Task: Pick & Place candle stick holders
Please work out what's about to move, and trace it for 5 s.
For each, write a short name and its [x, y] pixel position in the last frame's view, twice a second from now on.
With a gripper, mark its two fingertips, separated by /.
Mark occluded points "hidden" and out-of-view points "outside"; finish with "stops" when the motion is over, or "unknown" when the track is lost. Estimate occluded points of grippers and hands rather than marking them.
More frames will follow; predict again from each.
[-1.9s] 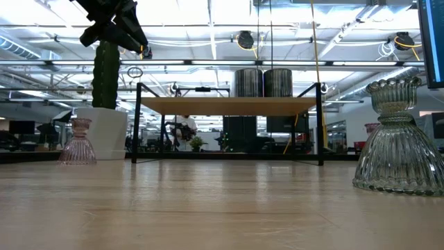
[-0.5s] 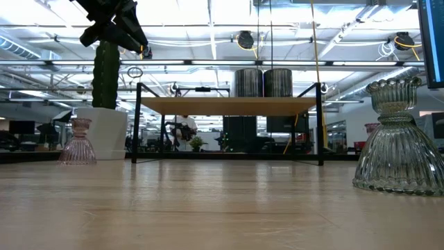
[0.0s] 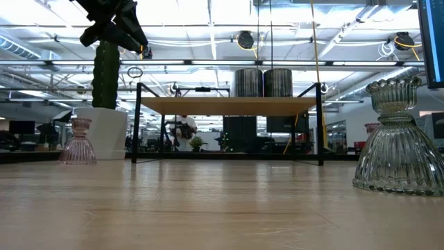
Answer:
glass candle jar with label and tag: hidden hidden hidden hidden hidden hidden [387, 24] [324, 24] [286, 40] [278, 55] [275, 69]
robot's right gripper: outside outside outside outside outside outside outside/[392, 27] [324, 8]/[316, 27] [289, 33]/[285, 42] [280, 56]/[274, 60] [282, 64]/[275, 69]

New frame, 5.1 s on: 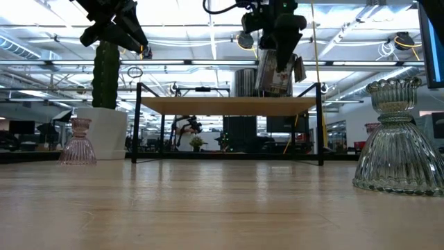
robot's right gripper: [282, 67]/[275, 72] [279, 70]/[272, 73] [278, 70]/[270, 73] [278, 73]/[270, 75] [276, 73]/[269, 75] [278, 73]/[269, 73] [279, 72]/[269, 73] [278, 70]/[269, 70] [278, 68]/[269, 67] [279, 61]/[270, 59] [293, 43]/[278, 47]

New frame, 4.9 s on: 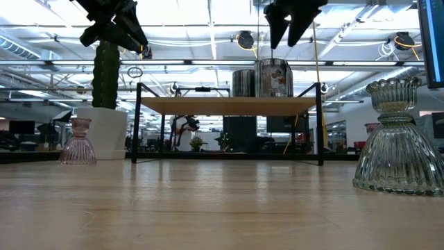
robot's right gripper: [288, 47]/[275, 49] [299, 55]/[281, 61] [297, 55]/[281, 61] [291, 58]/[280, 61] [280, 61]/[279, 61] [278, 63]/[278, 63] [276, 66]/[276, 66] [275, 69]/[275, 69] [313, 23]/[313, 23] [389, 1]/[389, 2] outside

